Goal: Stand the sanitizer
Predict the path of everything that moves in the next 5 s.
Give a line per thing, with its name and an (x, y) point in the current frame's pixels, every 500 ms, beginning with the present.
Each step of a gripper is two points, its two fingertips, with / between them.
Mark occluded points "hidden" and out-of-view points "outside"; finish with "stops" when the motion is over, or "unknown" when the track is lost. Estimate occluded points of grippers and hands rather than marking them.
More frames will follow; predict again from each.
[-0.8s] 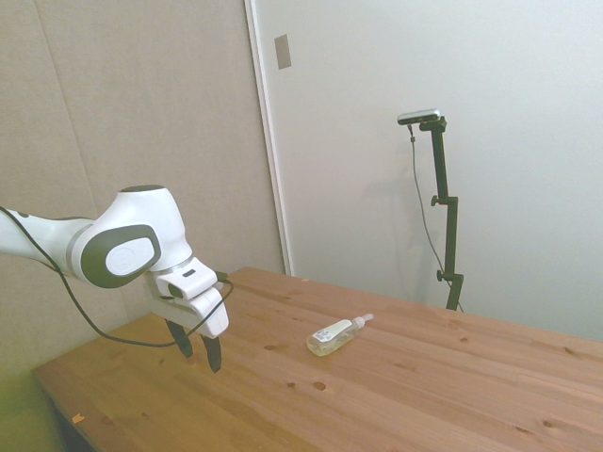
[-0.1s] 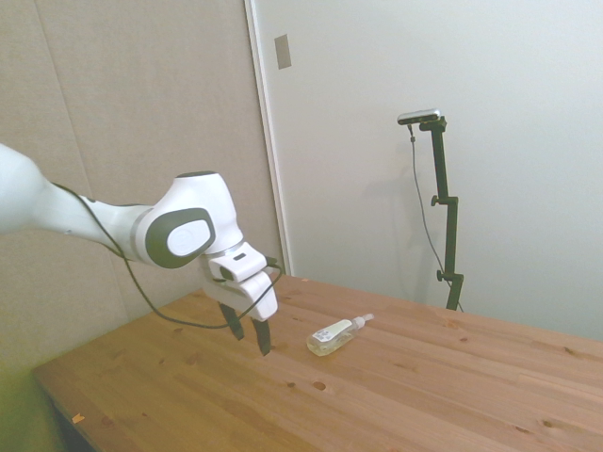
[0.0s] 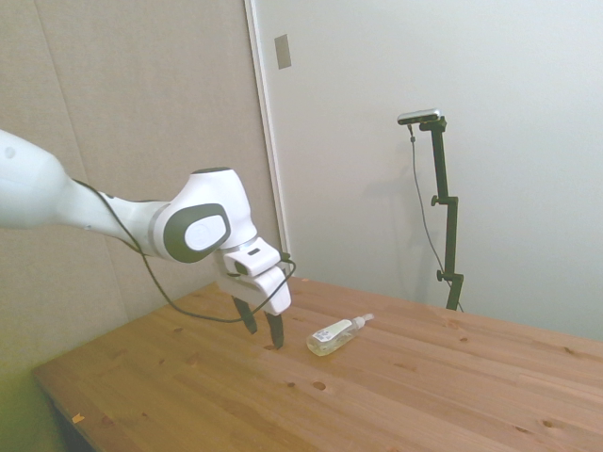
clear sanitizer pump bottle: (335, 336) (335, 336) (335, 336) (335, 336) (335, 336) (335, 336) (336, 336) (335, 337) (324, 328) (307, 321) (293, 321)
gripper: (277, 344)/(254, 330) (330, 323)/(307, 310) (351, 309)/(330, 298) (364, 316)/(344, 305) (373, 324)/(353, 312) (376, 326)/(358, 315) (373, 326)/(363, 319) (369, 323)/(366, 321) (356, 300)/(354, 299) (325, 282)/(324, 281) (307, 287)/(307, 286)

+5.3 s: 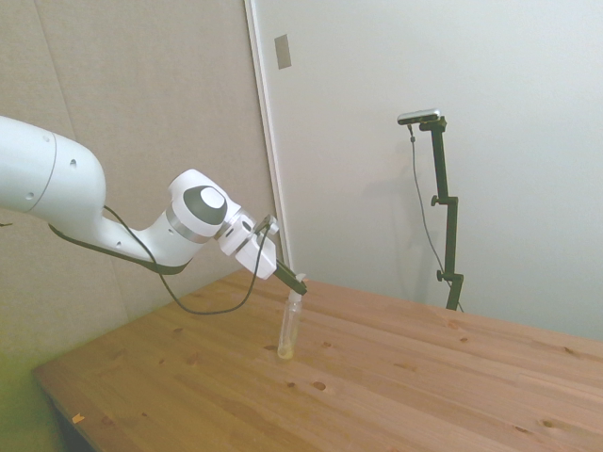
clear sanitizer pump bottle: (291, 323) (284, 324) (278, 328) (276, 331) stops
gripper: (301, 289)/(301, 287) (287, 291)/(287, 289) (281, 295)/(282, 293) (280, 297)/(280, 295) (278, 299)/(281, 293) (276, 302)/(281, 289) (274, 304)/(278, 287) (269, 305)/(270, 288) (245, 309)/(242, 292) (223, 325)/(213, 310) (213, 337)/(193, 324)

